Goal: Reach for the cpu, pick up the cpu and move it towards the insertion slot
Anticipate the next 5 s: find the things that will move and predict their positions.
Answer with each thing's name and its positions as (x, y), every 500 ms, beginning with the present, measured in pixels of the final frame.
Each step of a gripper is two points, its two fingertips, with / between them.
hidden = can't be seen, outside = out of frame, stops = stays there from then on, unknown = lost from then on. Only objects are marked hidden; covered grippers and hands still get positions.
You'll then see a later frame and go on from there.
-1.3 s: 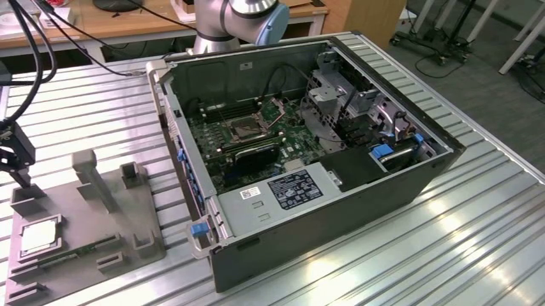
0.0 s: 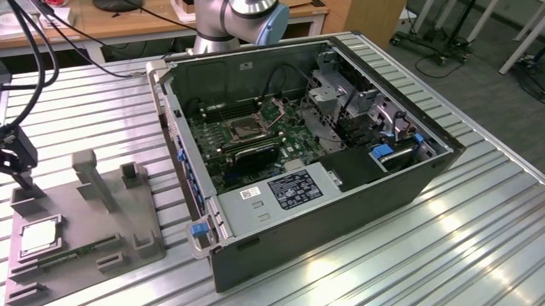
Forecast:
black two-finger gripper: (30, 190)/(0, 199) (31, 191)/(0, 200) (31, 192)/(0, 201) (32, 193)/(0, 202) (33, 195)/(0, 204) (34, 197)/(0, 206) (36, 199)/(0, 208) stops

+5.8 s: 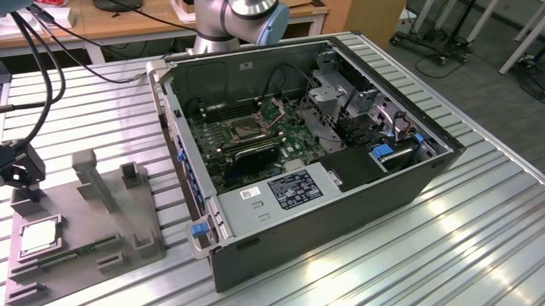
black two-finger gripper: (37, 202)/(0, 212) (37, 202)/(0, 212) (37, 202)/(0, 212) (40, 209)/(0, 218) (42, 214)/(0, 223) (43, 218)/(0, 227) (43, 218)/(0, 228) (43, 218)/(0, 228) (48, 222)/(0, 231) stops

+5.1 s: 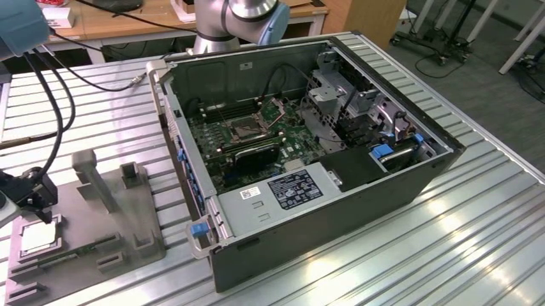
black two-finger gripper: (49, 223)/(0, 232) (50, 224)/(1, 233) (53, 224)/(3, 234) (55, 225)/(6, 234) (57, 226)/(8, 235) (60, 227)/(11, 237) (63, 229)/(13, 238) (65, 230)/(15, 240) (61, 232)/(18, 240) (58, 232)/(19, 240) (56, 231)/(17, 239)

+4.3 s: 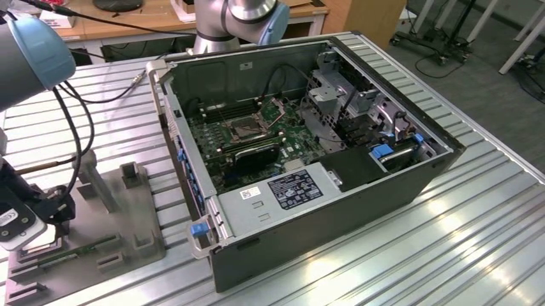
silver square CPU: (39, 235) (37, 234) (35, 233) (33, 232) (32, 231) (28, 228) (27, 228) (27, 228) (26, 227) (23, 225) (20, 223)
black two-finger gripper: (59, 233)/(20, 241) (57, 232)/(18, 239) (55, 231)/(16, 238) (53, 230)/(14, 237) (51, 229)/(12, 236) (48, 227)/(8, 233) (48, 226)/(8, 233) (48, 226)/(8, 233) (47, 225)/(6, 232) (45, 224)/(4, 230) (42, 221)/(1, 228)

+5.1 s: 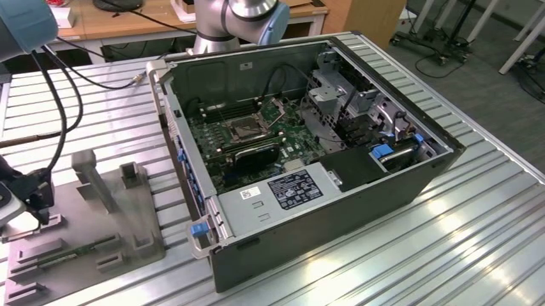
silver square CPU: (20, 223) (17, 220) (14, 218) (12, 216) (10, 214) (9, 212) (9, 212) (8, 212) (6, 210) (4, 208) (2, 204)
black two-finger gripper: (42, 221)/(0, 228) (39, 219)/(0, 225) (36, 216)/(0, 223) (34, 214)/(0, 221) (32, 212)/(0, 219) (31, 212)/(0, 218) (31, 212)/(0, 218) (30, 211)/(0, 218) (29, 209)/(0, 216) (27, 207)/(0, 214) (25, 205)/(0, 212)

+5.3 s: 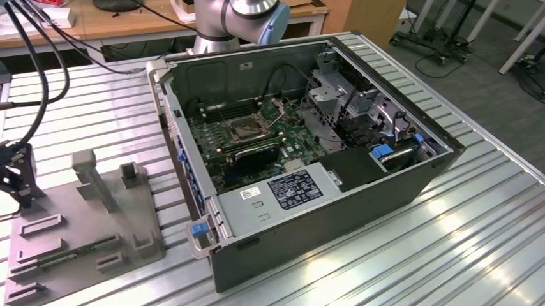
black two-finger gripper: (24, 204)/(0, 211) (21, 202)/(0, 208) (18, 199)/(0, 206) (15, 196)/(0, 203) (14, 195)/(0, 202) (12, 194)/(0, 200) (11, 192)/(0, 199) stops

